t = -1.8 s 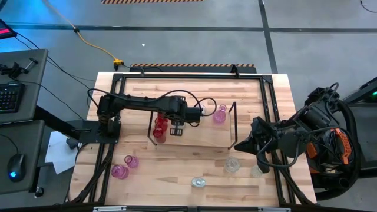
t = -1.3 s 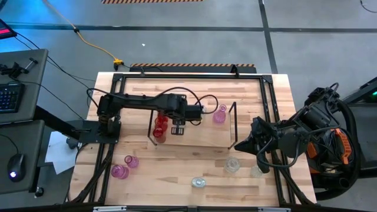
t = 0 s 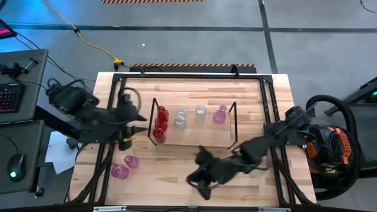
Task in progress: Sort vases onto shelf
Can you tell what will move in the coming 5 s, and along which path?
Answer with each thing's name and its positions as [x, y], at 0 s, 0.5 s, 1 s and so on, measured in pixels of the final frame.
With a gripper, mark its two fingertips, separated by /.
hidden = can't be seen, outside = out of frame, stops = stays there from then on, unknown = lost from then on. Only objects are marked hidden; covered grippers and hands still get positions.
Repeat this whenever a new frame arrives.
pale blue glass vase: hidden hidden [199, 183] [199, 183] [199, 183] [196, 180] [191, 176] [193, 162] [196, 145] [198, 133] [198, 130]
robot's left gripper: [147, 121]/[148, 128] [138, 132]/[137, 141] [137, 135]/[136, 143] [137, 135]/[136, 143] [137, 135]/[136, 143] [137, 134]/[136, 143] [137, 134]/[136, 143] [137, 133]/[136, 142] [138, 130]/[138, 138] stops
robot's right gripper: [188, 178]/[188, 178] [190, 185]/[190, 184] [201, 182]/[205, 173] [198, 182]/[202, 175] [197, 183]/[201, 176] [198, 179]/[198, 178] [193, 172]/[193, 172] [200, 144]/[200, 143] [205, 132]/[205, 131] [204, 125]/[204, 125] [203, 125]/[203, 125]

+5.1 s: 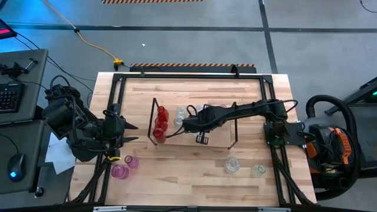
robot's left gripper: [138, 129]/[139, 137] [138, 129]/[138, 137] [138, 129]/[138, 137] [138, 129]/[138, 137] [138, 129]/[138, 137] [136, 132]/[136, 141] [136, 134]/[135, 142] stops
robot's right gripper: [203, 125]/[203, 124] [201, 127]/[202, 124] [199, 125]/[200, 122] [201, 124]/[202, 121] [197, 120]/[198, 117] [205, 139]/[207, 136] [232, 170]/[234, 168] [228, 166]/[232, 162] [227, 166]/[232, 162] [228, 170]/[233, 166] [230, 171]/[235, 166]

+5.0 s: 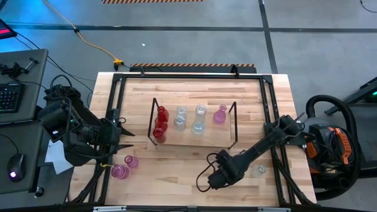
robot's right gripper: [230, 171]/[235, 166] [231, 170]/[236, 165] [232, 170]/[237, 166] [230, 173]/[235, 168] [232, 172]/[232, 171] [215, 168]/[215, 167] [200, 151]/[200, 150] [199, 141]/[200, 140] [200, 142]/[200, 141] [200, 140]/[200, 140] [199, 136]/[200, 135]

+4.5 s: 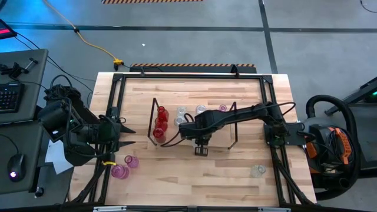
robot's left gripper: [136, 133]/[136, 142] [136, 133]/[136, 142] [136, 133]/[136, 142] [136, 133]/[136, 142] [136, 133]/[136, 142] [136, 133]/[136, 142] [136, 133]/[136, 142] [136, 133]/[136, 142] [138, 130]/[138, 138] [143, 128]/[143, 136] [152, 116]/[154, 123]
robot's right gripper: [200, 140]/[200, 140] [199, 136]/[200, 135] [199, 138]/[200, 134] [198, 139]/[199, 134] [198, 139]/[200, 135] [198, 139]/[200, 135] [194, 134]/[196, 130] [183, 136]/[185, 132] [168, 122]/[171, 117] [172, 122]/[175, 117] [182, 120]/[183, 115]

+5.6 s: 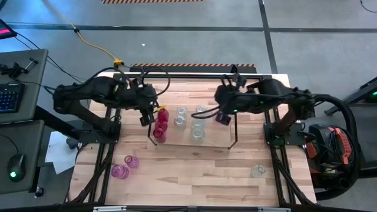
robot's left gripper: [154, 99]/[157, 106] [154, 111]/[155, 116] [153, 111]/[154, 117] [154, 112]/[155, 118] [157, 111]/[158, 117] [157, 113]/[159, 118] [159, 120]/[159, 126] [158, 125]/[157, 131] [157, 129]/[156, 135] stops
robot's right gripper: [215, 99]/[217, 94] [230, 102]/[233, 98] [220, 109]/[223, 105] [231, 133]/[234, 129] [240, 151]/[244, 148] [253, 169]/[257, 165] [258, 179]/[262, 176] [261, 185]/[266, 183] [254, 175]/[259, 173] [256, 171]/[261, 170] [258, 171]/[263, 170]

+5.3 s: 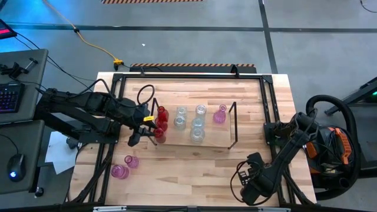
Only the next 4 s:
robot's left gripper: [157, 129]/[156, 135] [157, 129]/[156, 135] [157, 129]/[156, 135] [157, 129]/[156, 135] [157, 129]/[156, 135] [158, 129]/[156, 135] [156, 126]/[155, 132] [155, 115]/[156, 121] [164, 118]/[165, 122]
robot's right gripper: [257, 171]/[262, 169] [257, 170]/[262, 169] [256, 170]/[261, 168] [258, 170]/[262, 169] [260, 168]/[261, 168] [248, 174]/[248, 173] [221, 166]/[221, 166] [197, 147]/[197, 147] [190, 133]/[190, 133]

